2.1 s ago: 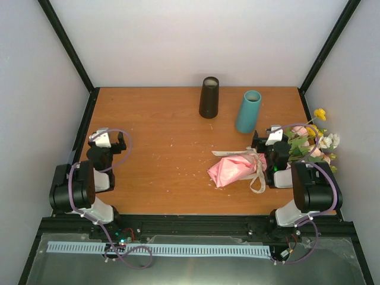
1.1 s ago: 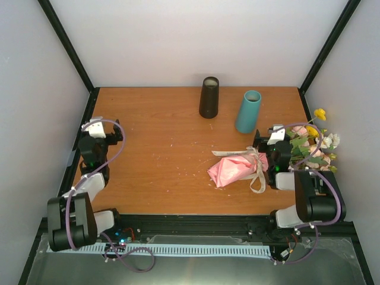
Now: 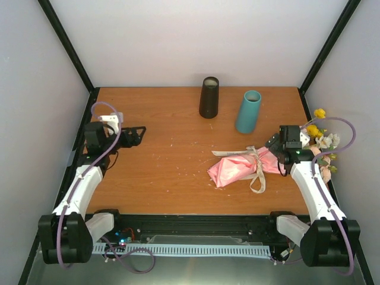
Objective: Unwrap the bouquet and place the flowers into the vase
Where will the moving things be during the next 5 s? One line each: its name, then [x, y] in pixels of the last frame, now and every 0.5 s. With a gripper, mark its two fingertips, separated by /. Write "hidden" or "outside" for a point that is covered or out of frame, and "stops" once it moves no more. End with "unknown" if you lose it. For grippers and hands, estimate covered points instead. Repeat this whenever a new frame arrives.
pink-wrapped flower bouquet: [278, 157] [278, 157] [278, 157] [272, 157] [250, 160] [249, 163] [247, 163] [242, 164] [242, 164] [238, 155] [237, 153]
cream ribbon: [252, 164] [252, 164] [252, 164] [247, 165] [227, 169] [226, 169] [226, 173] [224, 180] [224, 180] [223, 170] [223, 166]
robot's left gripper: [130, 129]/[145, 128] [178, 138]/[189, 142] [215, 152]/[224, 158] [218, 163]/[218, 163] [193, 167]/[196, 169] [199, 142]/[207, 146] [198, 172]/[203, 175] [195, 176]/[199, 179] [195, 176]/[199, 178] [194, 171]/[198, 174] [193, 167]/[198, 170]
robot's right gripper: [274, 142]/[291, 158] [268, 153]/[285, 171] [270, 156]/[287, 174] [267, 159]/[284, 177] [252, 158]/[267, 173] [230, 148]/[249, 152] [217, 145]/[231, 144] [207, 158]/[219, 155] [213, 161]/[214, 160] [214, 146]/[214, 146] [215, 129]/[215, 129]

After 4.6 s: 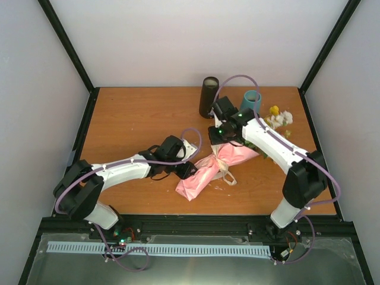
pink-wrapped flower bouquet: [236, 151] [237, 153] [238, 155] [239, 157] [239, 157] [238, 156] [234, 154] [229, 152] [227, 151] [228, 153] [228, 155]
cream ribbon: [222, 166] [223, 166] [223, 166] [224, 166] [224, 166] [223, 166] [216, 163] [208, 160] stops
robot's left gripper: [194, 169]/[197, 172] [193, 165]/[197, 169] [188, 154]/[198, 163] [201, 148]/[211, 157] [194, 165]/[206, 181] [197, 169]/[207, 182] [197, 172]/[198, 174] [185, 161]/[187, 163] [183, 160]/[185, 162] [184, 162]/[186, 164] [185, 164]/[187, 166]
robot's right gripper: [214, 139]/[214, 139] [216, 129]/[216, 129] [221, 155]/[235, 155] [229, 163]/[247, 166] [228, 172]/[245, 176] [221, 174]/[236, 174] [220, 176]/[231, 174] [215, 173]/[225, 171] [218, 173]/[221, 172] [218, 162]/[219, 162] [219, 150]/[219, 150]

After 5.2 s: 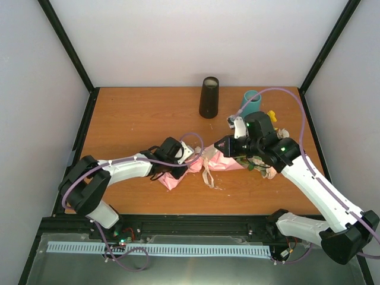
cream ribbon: [208, 163] [208, 162] [210, 163] [214, 162] [218, 157] [219, 165] [221, 172] [225, 181] [227, 183] [228, 183] [225, 178]
robot's left gripper: [184, 167]/[186, 169] [182, 159]/[192, 169] [188, 160]/[197, 169] [191, 167]/[192, 168] [191, 167]/[192, 168] [189, 163]/[193, 168] [192, 142]/[203, 151] [200, 150]/[209, 156] [205, 156]/[209, 158] [207, 152]/[207, 152] [200, 135]/[200, 135]
robot's right gripper: [215, 145]/[216, 145] [219, 155]/[220, 155] [224, 157]/[225, 157] [237, 147]/[238, 147] [260, 123]/[261, 123] [268, 153]/[268, 153] [263, 166]/[264, 166] [241, 185]/[253, 189] [240, 184]/[254, 188] [240, 173]/[254, 176] [235, 163]/[247, 166]

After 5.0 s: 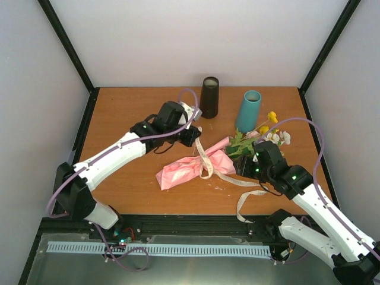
cream ribbon: [225, 178] [218, 174] [209, 166] [205, 163] [205, 163] [205, 163] [205, 163] [204, 163] [203, 162] [202, 162] [200, 156]
robot's left gripper: [199, 133]/[199, 133] [175, 106]/[175, 106] [152, 97]/[168, 98] [149, 100]/[171, 101] [152, 134]/[172, 136] [150, 154]/[169, 156] [152, 155]/[170, 158] [151, 154]/[170, 157] [151, 154]/[169, 157] [152, 153]/[170, 156] [161, 148]/[175, 155]
robot's right gripper: [234, 163]/[247, 166] [234, 163]/[247, 165] [235, 164]/[248, 167] [242, 176]/[256, 180] [242, 182]/[265, 190] [248, 181]/[265, 197] [249, 179]/[261, 197] [251, 180]/[261, 194] [255, 182]/[257, 185] [249, 177]/[249, 178] [239, 157]/[239, 157]

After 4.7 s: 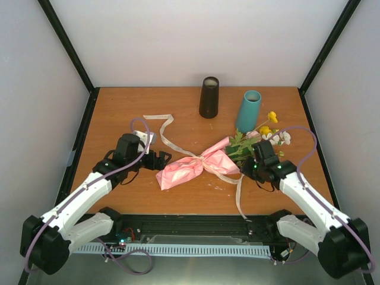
pink-wrapped flower bouquet: [227, 158] [227, 158] [227, 158] [227, 158] [227, 158] [227, 158] [226, 154] [226, 150] stops
cream ribbon: [202, 162] [198, 152] [194, 147] [190, 143] [188, 141] [191, 139] [188, 135] [182, 130] stops
robot's left gripper: [154, 152]/[171, 156] [172, 143]/[183, 155] [190, 139]/[198, 153] [197, 137]/[203, 153] [203, 144]/[205, 150] [205, 134]/[205, 134] [194, 112]/[194, 112] [184, 107]/[186, 108] [167, 106]/[184, 109] [177, 133]/[189, 145] [182, 143]/[189, 152]
robot's right gripper: [244, 169]/[245, 169] [233, 145]/[233, 145] [212, 136]/[213, 136] [199, 134]/[200, 134] [196, 129]/[197, 129] [196, 130]/[212, 127] [210, 132]/[232, 129] [206, 139]/[226, 136] [202, 143]/[220, 140] [202, 151]/[214, 149] [213, 158]/[225, 158]

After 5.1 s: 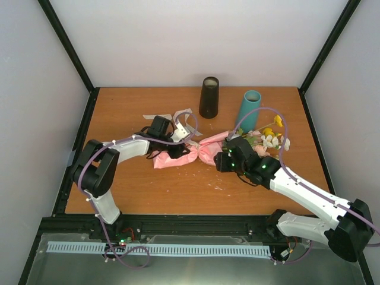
cream ribbon: [179, 129] [181, 130] [182, 130] [182, 131] [182, 131] [184, 132] [186, 134] [186, 134] [186, 134] [189, 136] [193, 141]
robot's left gripper: [185, 146]/[190, 152] [191, 155]/[192, 156] [194, 159]/[194, 159] [195, 159]/[195, 160] [194, 160]/[195, 160] [194, 155]/[194, 155] [194, 155]/[194, 155] [195, 158]/[195, 158] [196, 155]/[196, 155] [195, 154]/[195, 154] [192, 153]/[192, 153]
robot's right gripper: [214, 158]/[226, 158] [208, 163]/[216, 162] [201, 161]/[206, 160] [202, 159]/[206, 159] [203, 159]/[203, 159] [205, 169]/[205, 169] [208, 172]/[212, 171] [203, 162]/[211, 161] [196, 160]/[202, 158] [203, 166]/[204, 166] [211, 191]/[213, 190]

